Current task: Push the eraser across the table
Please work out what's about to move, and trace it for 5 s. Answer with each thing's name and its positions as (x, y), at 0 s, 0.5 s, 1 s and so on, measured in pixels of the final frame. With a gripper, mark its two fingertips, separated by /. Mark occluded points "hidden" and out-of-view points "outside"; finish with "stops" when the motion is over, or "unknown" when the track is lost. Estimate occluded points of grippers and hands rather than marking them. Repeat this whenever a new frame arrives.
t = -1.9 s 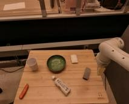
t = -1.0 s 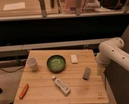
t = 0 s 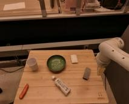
robot's right gripper: (99, 75)/(96, 60) (99, 75)/(96, 60) (99, 75)/(96, 60) (99, 75)/(96, 60) (99, 75)/(95, 60) (97, 77)/(93, 63) (96, 78)/(91, 65) (95, 78)/(90, 65) (94, 79)/(89, 66) (92, 77)/(89, 69) (90, 74)/(90, 73)

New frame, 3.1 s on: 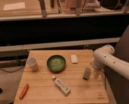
robot's right gripper: (96, 78)/(91, 65) (95, 79)/(90, 65) (94, 79)/(89, 66) (91, 76)/(89, 70) (90, 74)/(90, 73) (89, 75)/(89, 74) (87, 75)/(86, 74) (85, 76)/(85, 76) (83, 78)/(82, 77) (80, 79)/(80, 78) (77, 78)/(76, 78)

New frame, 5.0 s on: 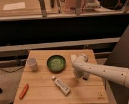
robot's right gripper: (77, 78)/(76, 78) (75, 78)/(75, 77) (73, 77)/(73, 76) (71, 76)/(71, 76) (70, 76)/(70, 76) (69, 76)/(69, 76) (68, 76)/(68, 76) (67, 76)/(67, 76) (66, 76)/(66, 76) (65, 76)/(64, 76) (64, 76)/(63, 75)

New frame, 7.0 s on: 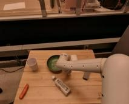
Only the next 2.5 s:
robot's right gripper: (69, 74)/(69, 73) (73, 72)/(72, 72) (77, 69)/(76, 68) (80, 73)/(79, 73) (83, 75)/(82, 75) (84, 78)/(84, 77)

